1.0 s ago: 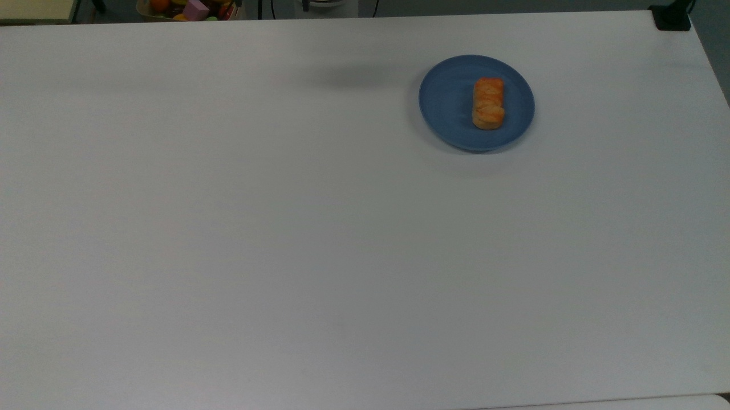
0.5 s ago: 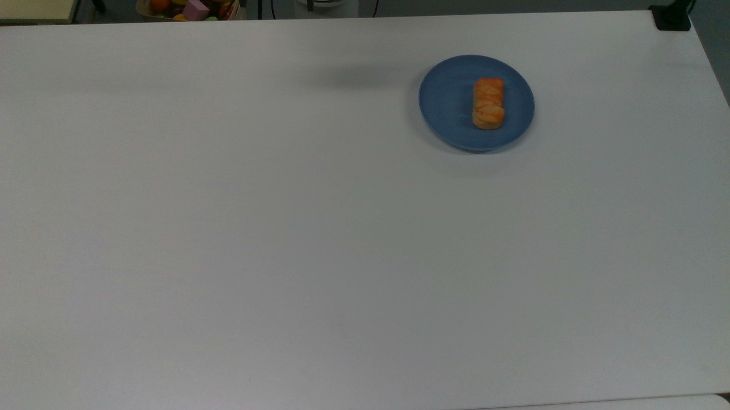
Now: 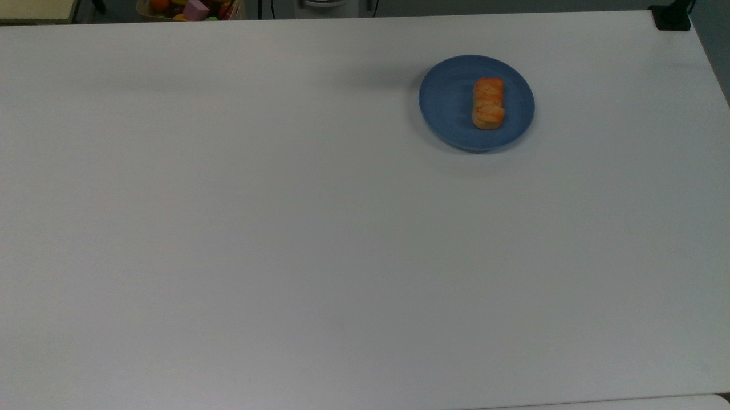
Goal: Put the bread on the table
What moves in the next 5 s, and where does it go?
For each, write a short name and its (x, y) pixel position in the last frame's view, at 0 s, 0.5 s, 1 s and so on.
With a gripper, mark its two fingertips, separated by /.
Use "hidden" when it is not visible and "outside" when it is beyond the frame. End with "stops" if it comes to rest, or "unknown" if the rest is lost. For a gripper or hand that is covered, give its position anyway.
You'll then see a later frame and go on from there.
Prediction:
golden bread roll: (488, 104) (488, 104) (488, 104) (488, 104) (488, 104) (488, 104) (487, 104) (489, 98) (493, 81) (474, 66) (392, 66)
black two-finger gripper: (301, 8)/(370, 10) (408, 10)/(472, 12) (470, 25)/(527, 26) (476, 61)/(530, 61) (468, 87)/(518, 89) (464, 102)/(510, 104) (472, 105)/(500, 107) (480, 97)/(497, 98) (484, 76)/(501, 78) (465, 59)/(483, 61) (382, 59)/(400, 61)

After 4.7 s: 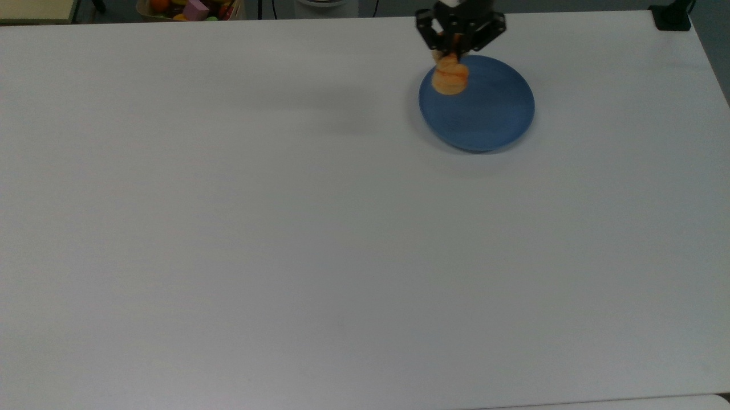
golden bread roll: (451, 67) (335, 66) (224, 58) (144, 48) (107, 66) (91, 86) stops
black two-finger gripper: (440, 59)/(459, 61) (326, 59)/(344, 61) (215, 51)/(233, 53) (134, 41)/(152, 43) (98, 62)/(115, 64) (81, 85)/(99, 86) (69, 89)/(101, 90) (69, 92)/(115, 94) (95, 86)/(153, 88) (177, 66)/(240, 66) (243, 58)/(308, 57)

